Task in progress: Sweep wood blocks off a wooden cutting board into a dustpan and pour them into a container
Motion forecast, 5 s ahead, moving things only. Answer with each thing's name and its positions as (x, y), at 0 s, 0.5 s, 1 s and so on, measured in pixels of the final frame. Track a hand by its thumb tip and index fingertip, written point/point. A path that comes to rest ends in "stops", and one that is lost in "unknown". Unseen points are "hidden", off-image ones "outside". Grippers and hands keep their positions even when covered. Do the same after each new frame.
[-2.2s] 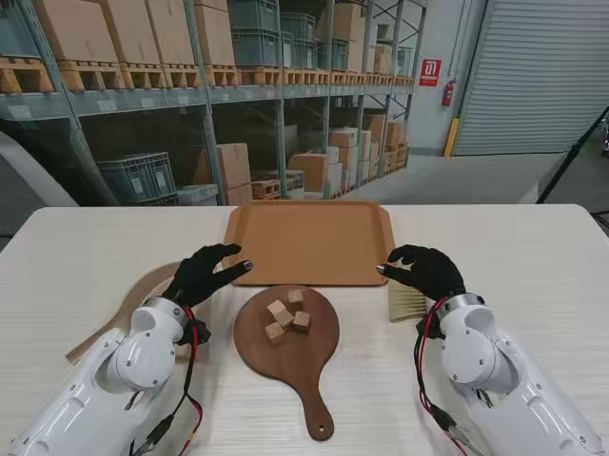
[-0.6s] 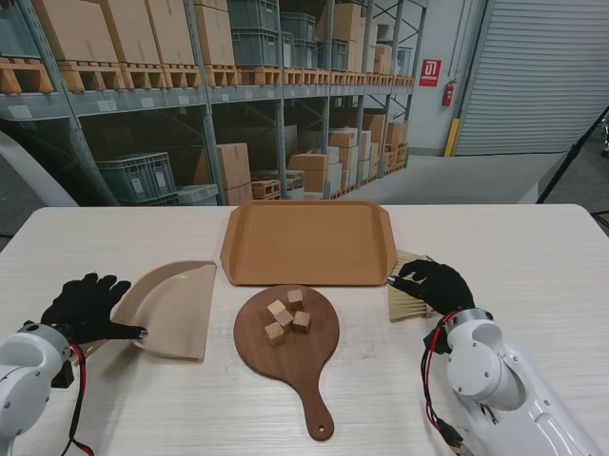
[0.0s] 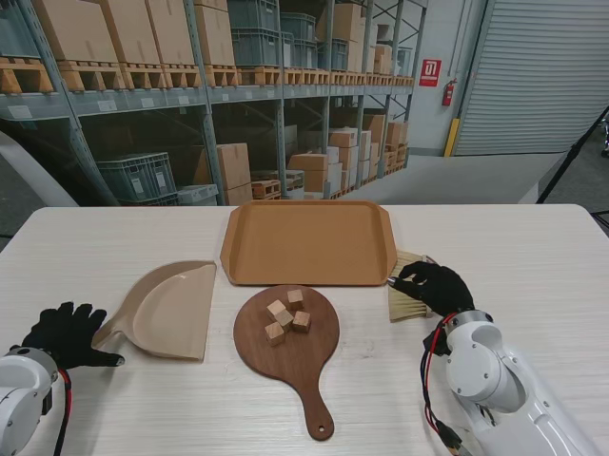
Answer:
beige dustpan: (166, 312) (166, 312) (165, 312) (165, 313) (165, 309) (164, 307) (165, 314) (171, 328) (177, 339) (178, 348) (183, 346)
left black-gloved robot hand: (123, 361)/(104, 313) (123, 359)/(101, 318) (124, 350)/(101, 320) (124, 336)/(103, 319) (126, 332)/(104, 318) (124, 331)/(102, 320) (122, 340)/(99, 328) (127, 354)/(104, 341) (133, 365)/(111, 352) (135, 376)/(113, 363) (141, 374)/(121, 360)
right black-gloved robot hand: (389, 280)/(400, 276) (389, 281)/(400, 278) (389, 282)/(399, 279) (389, 282)/(399, 279) (389, 283)/(398, 281) (388, 284)/(398, 282) (389, 284)/(398, 282) (390, 284)/(400, 282) (392, 284)/(402, 282) (393, 284)/(403, 282) (408, 283)/(423, 277)

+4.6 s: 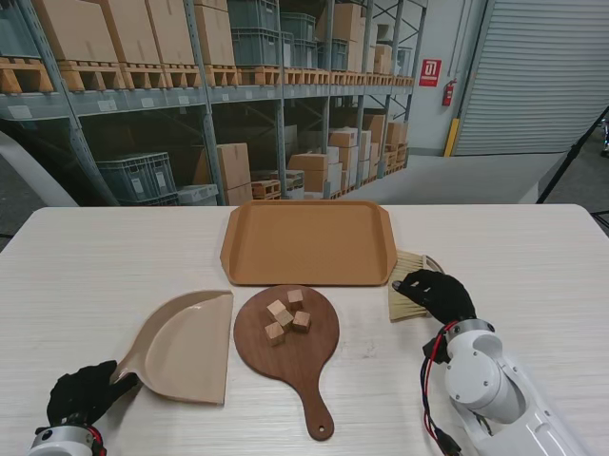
left black-gloved robot hand: (136, 377)/(114, 364) (143, 372)/(123, 358) stops
right black-gloved robot hand: (394, 284)/(403, 282) (413, 283)/(429, 276) (447, 307)/(466, 290) (466, 335)/(484, 312) (478, 351)/(485, 325) (482, 352)/(487, 328) (480, 349)/(490, 328) (480, 348)/(491, 328) (480, 347)/(488, 325) (473, 338)/(481, 316) (469, 336)/(480, 313)

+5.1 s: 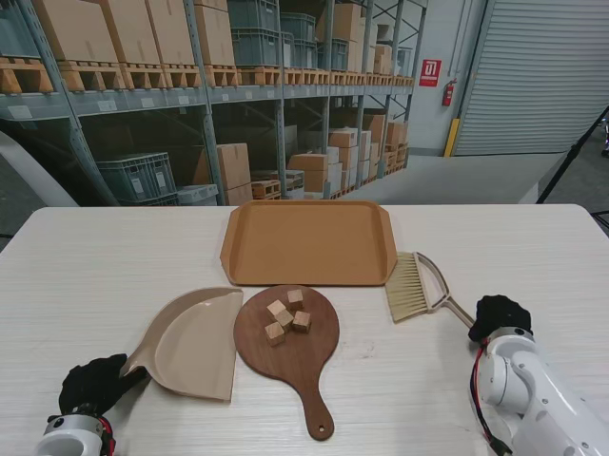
hand brush with wooden handle: (437, 302) (442, 298) (442, 303) (450, 305) (445, 317) (445, 319) (446, 314) (451, 306) (441, 307) (423, 318) (390, 332)
right black-gloved robot hand: (469, 335)/(480, 313) (471, 337)/(484, 316) (477, 339)/(489, 317) (486, 344)/(501, 322) (491, 351)/(501, 324) (491, 348)/(499, 322) (483, 346)/(496, 324) (486, 344)/(501, 324) (477, 348)/(490, 326) (460, 360)/(471, 338) (428, 371)/(439, 350)

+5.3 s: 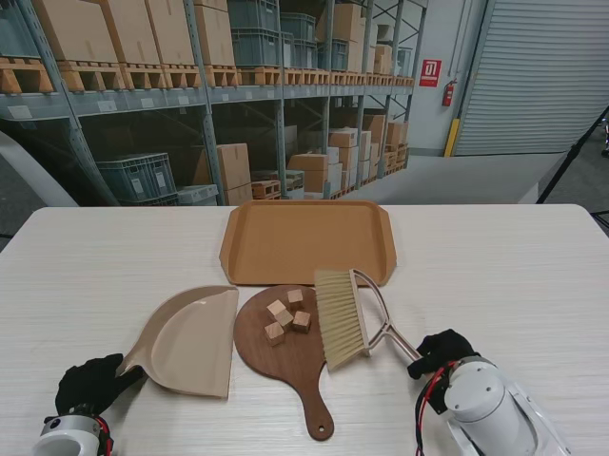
hand brush with wooden handle: (371, 333) (363, 328) (340, 334) (358, 321) (348, 333) (331, 338) (330, 340) (334, 342) (324, 346) (308, 345) (291, 352)
small wooden block: (295, 299) (295, 299) (282, 298) (281, 298) (281, 298) (274, 296) (271, 294) (271, 294) (269, 294) (258, 291) (234, 294)
small wooden block: (277, 310) (277, 310) (270, 308) (269, 308) (269, 308) (267, 308) (266, 309) (266, 309) (264, 308) (254, 306) (231, 309)
small wooden block: (285, 320) (285, 320) (265, 322) (265, 322) (265, 322) (255, 321) (251, 320) (251, 320) (249, 319) (239, 319) (217, 321)
small wooden block: (302, 321) (302, 321) (280, 328) (280, 328) (280, 328) (270, 327) (265, 327) (265, 327) (263, 326) (250, 326) (227, 327)
small wooden block: (275, 333) (275, 333) (263, 338) (262, 338) (262, 338) (258, 340) (257, 341) (257, 341) (256, 341) (247, 342) (225, 345)
right black-gloved robot hand: (409, 371)/(420, 351) (395, 363)/(406, 344) (372, 374)/(383, 352) (386, 359)/(400, 340) (375, 367)/(388, 350) (357, 373)/(371, 354) (357, 377)/(369, 357) (361, 380)/(373, 360) (350, 384)/(362, 363) (335, 384)/(345, 361) (321, 389)/(329, 364)

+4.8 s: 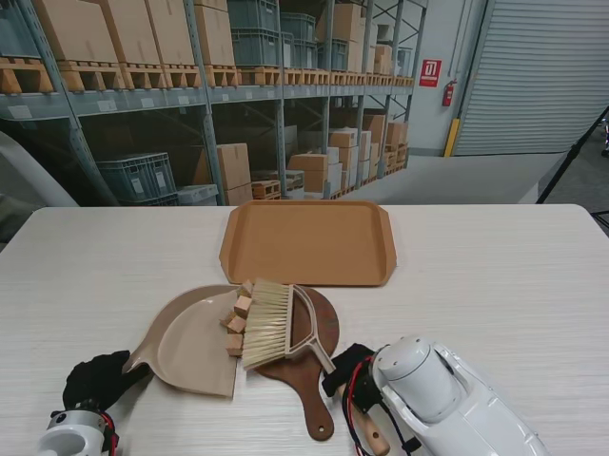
hand brush with wooden handle: (296, 347) (283, 359) (323, 338) (387, 304) (434, 284) (453, 288) (455, 293) (457, 294) (452, 298) stops
small wooden block: (246, 290) (215, 299) stops
small wooden block: (244, 306) (212, 313) stops
small wooden block: (229, 320) (199, 322) stops
small wooden block: (237, 326) (212, 329) stops
small wooden block: (234, 344) (210, 346) stops
right black-gloved robot hand: (324, 387)/(334, 362) (316, 391)/(321, 367) (349, 375)/(359, 351) (406, 347)/(420, 325) (444, 327)/(463, 308) (457, 326)/(480, 310) (464, 330)/(492, 316) (466, 329)/(490, 316) (470, 326)/(485, 315) (474, 322)/(478, 313) (478, 320)/(479, 311)

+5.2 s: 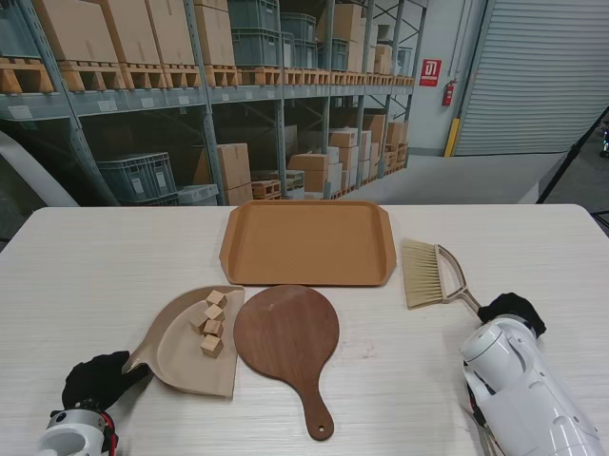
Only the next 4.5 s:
beige dustpan: (187, 342) (187, 342) (187, 342) (186, 342) (183, 342) (179, 343) (176, 340) (179, 329) (194, 296) (212, 272)
small wooden block: (217, 299) (217, 299) (216, 299) (214, 300) (212, 300) (205, 301) (200, 297) (202, 285) (218, 258) (236, 239)
small wooden block: (215, 313) (215, 313) (214, 313) (213, 314) (210, 314) (204, 315) (199, 311) (201, 300) (217, 272) (233, 251)
small wooden block: (199, 323) (199, 323) (199, 323) (197, 323) (194, 324) (188, 324) (183, 321) (185, 308) (201, 279) (219, 256)
small wooden block: (213, 329) (213, 329) (212, 329) (211, 329) (209, 329) (203, 330) (199, 327) (200, 315) (215, 285) (231, 263)
small wooden block: (212, 346) (212, 346) (211, 346) (210, 346) (208, 346) (202, 347) (198, 344) (199, 332) (213, 301) (229, 277)
left black-gloved robot hand: (148, 368)/(128, 353) (148, 368)/(128, 353) (147, 368)/(128, 353) (146, 368)/(126, 354) (143, 369)/(123, 356) (138, 372)/(116, 359) (133, 371)/(111, 358) (135, 358)/(112, 346) (153, 319)/(132, 306) (171, 289)/(151, 274)
right black-gloved robot hand: (480, 319)/(480, 311) (476, 312)/(477, 302) (468, 301)/(472, 289) (425, 293)/(433, 276) (396, 298)/(405, 282) (393, 303)/(402, 289) (397, 303)/(405, 290) (396, 304)/(405, 291) (394, 305)/(402, 292) (393, 305)/(401, 294)

